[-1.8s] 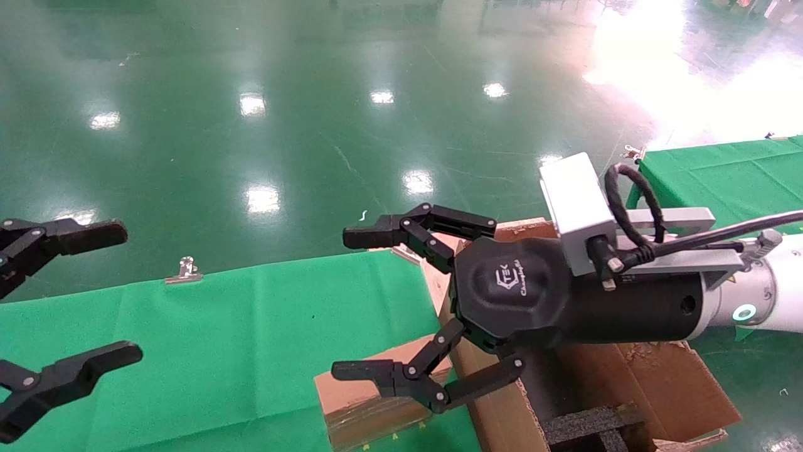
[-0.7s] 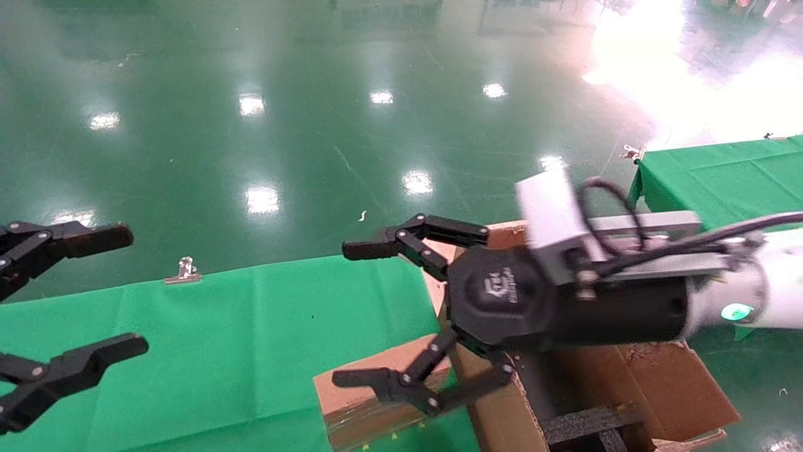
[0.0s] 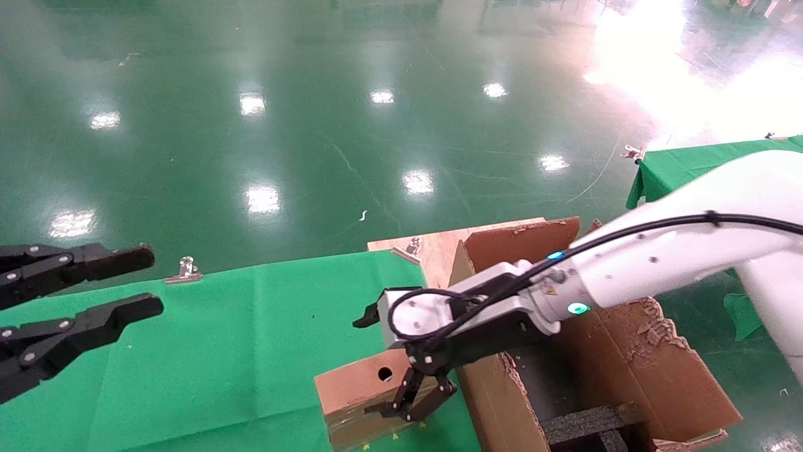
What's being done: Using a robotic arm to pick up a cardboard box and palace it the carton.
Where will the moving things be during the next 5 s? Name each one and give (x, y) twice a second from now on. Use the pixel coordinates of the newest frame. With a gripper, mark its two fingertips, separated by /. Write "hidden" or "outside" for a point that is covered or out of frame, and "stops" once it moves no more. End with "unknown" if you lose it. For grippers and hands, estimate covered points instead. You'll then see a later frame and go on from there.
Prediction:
small cardboard box: (380, 393) (380, 393) (379, 391) (378, 389) (378, 362) (378, 297) (379, 232) (443, 213) (600, 223) (612, 247) (625, 270)
robot's left gripper: (86, 316)/(75, 257) (91, 293)/(87, 274) (90, 286)/(89, 280) (90, 290)/(88, 276) (88, 311)/(78, 260) (75, 337)/(59, 245) (67, 349)/(50, 239) stops
robot's right gripper: (366, 399)/(357, 330) (384, 390)/(367, 331) (395, 392)/(375, 335) (394, 391)/(375, 338) (387, 383)/(375, 348) (383, 352)/(377, 337) (393, 257)/(390, 243) (450, 216)/(447, 202) (585, 217)/(585, 205) (636, 241)/(637, 229) (639, 255)/(643, 246)

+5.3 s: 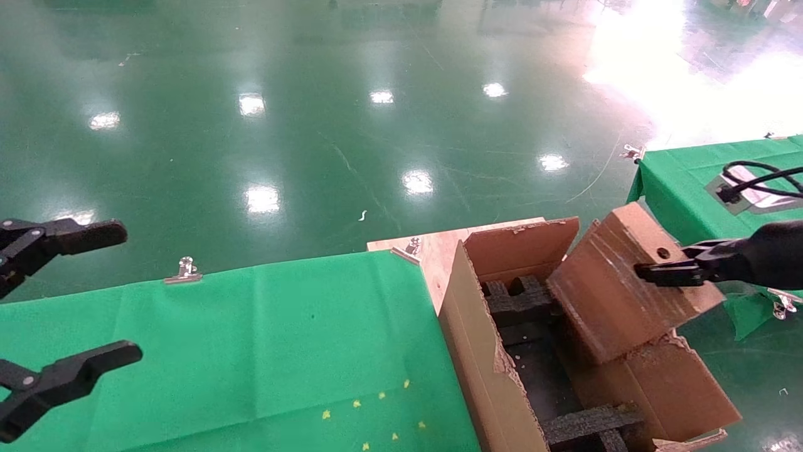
small cardboard box: (632, 284) (633, 289) (636, 305) (626, 325) (612, 336) (602, 341) (597, 346) (595, 348) (593, 350) (593, 350) (589, 356)
robot's right gripper: (641, 260)/(647, 255) (642, 264)/(649, 260) (647, 285)/(655, 282) (635, 304)/(642, 301) (614, 313)/(621, 311) (596, 319)/(602, 316) (592, 331)/(598, 328) (588, 336)/(594, 334) (586, 340)/(592, 338) (584, 337)/(595, 332) (580, 328)/(603, 319)

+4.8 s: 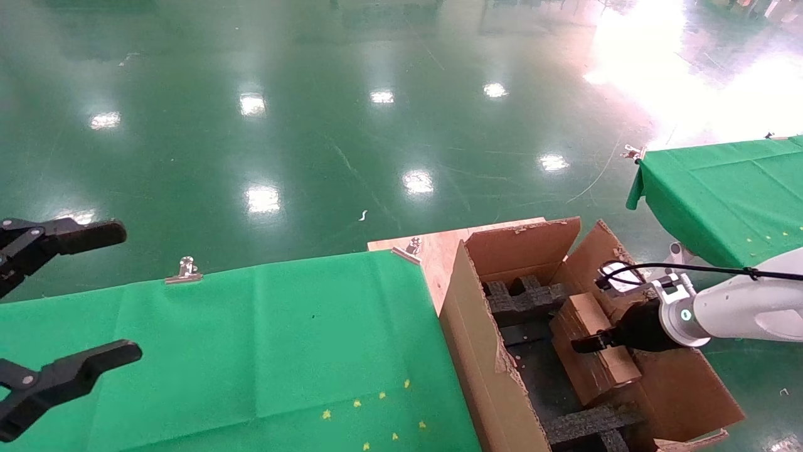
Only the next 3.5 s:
small cardboard box: (593, 349) (583, 367) stops
robot's right gripper: (582, 335)/(600, 327) (569, 295)/(599, 282) (503, 231)/(535, 212) (465, 236)/(492, 211) (430, 248)/(454, 218) (387, 270)/(407, 225) (359, 296)/(373, 231) (350, 334)/(357, 240)

